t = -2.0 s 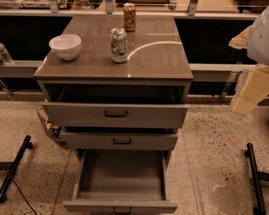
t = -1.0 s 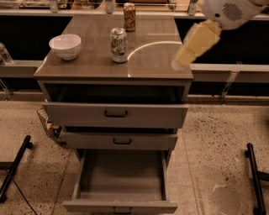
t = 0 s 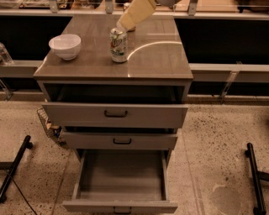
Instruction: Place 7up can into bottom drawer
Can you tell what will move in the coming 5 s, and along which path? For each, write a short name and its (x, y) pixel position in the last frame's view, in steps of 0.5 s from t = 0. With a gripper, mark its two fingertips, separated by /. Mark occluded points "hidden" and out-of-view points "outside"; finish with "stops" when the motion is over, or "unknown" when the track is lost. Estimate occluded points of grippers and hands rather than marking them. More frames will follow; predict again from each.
7up can: (119, 45) (119, 45) (119, 45) (119, 45) (119, 45) (119, 45) (119, 45) (123, 44) (135, 45) (151, 55) (157, 57)
robot gripper: (119, 29)/(129, 1) (107, 34)/(119, 10) (96, 33)/(110, 14) (98, 38)/(111, 21) (100, 42)/(113, 29) (103, 41)/(113, 30) (107, 37)/(113, 32) (111, 36)/(117, 29) (123, 38)/(129, 29) (141, 49)/(149, 38) (148, 52)/(157, 38)

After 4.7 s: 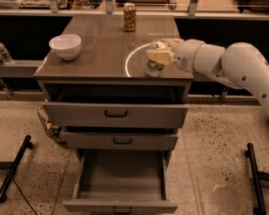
7up can: (156, 59) (157, 57) (159, 55) (164, 58) (174, 69) (174, 72) (176, 88) (185, 114) (178, 121) (161, 144) (157, 151)
robot gripper: (147, 53)/(156, 41) (147, 52)/(157, 38) (150, 50)/(159, 37) (156, 54)/(164, 39) (166, 68)/(175, 50) (166, 71)/(174, 53) (170, 88)/(174, 68) (181, 117)/(182, 95) (174, 125)/(175, 103) (157, 151)/(157, 128) (152, 157)/(151, 136)

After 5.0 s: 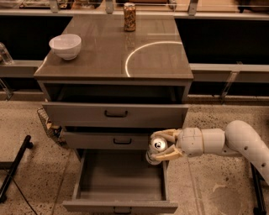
7up can: (157, 151) (152, 161) (146, 170) (142, 173) (137, 175) (129, 179) (121, 184) (116, 177) (111, 170) (111, 171) (111, 173)
robot gripper: (152, 157)/(151, 136) (147, 168)/(147, 147) (140, 178)/(141, 159) (136, 181)/(137, 163) (132, 183)/(133, 165) (124, 187)/(125, 170) (116, 192)/(116, 175) (111, 185)/(111, 169) (106, 178)/(106, 163) (106, 178)/(107, 164) (106, 181)/(107, 166)

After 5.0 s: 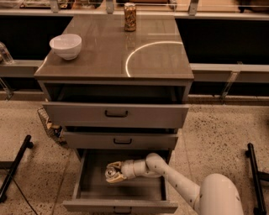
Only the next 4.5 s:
7up can: (111, 173) (111, 173) (112, 173) (107, 175) (92, 182) stops
robot gripper: (106, 181)/(107, 166) (107, 180)/(108, 166) (107, 180)/(108, 166) (108, 183)/(109, 164) (111, 191)/(112, 157) (112, 191)/(113, 156) (116, 189)/(117, 154) (126, 190)/(124, 155) (135, 190)/(130, 157) (142, 190)/(134, 158)

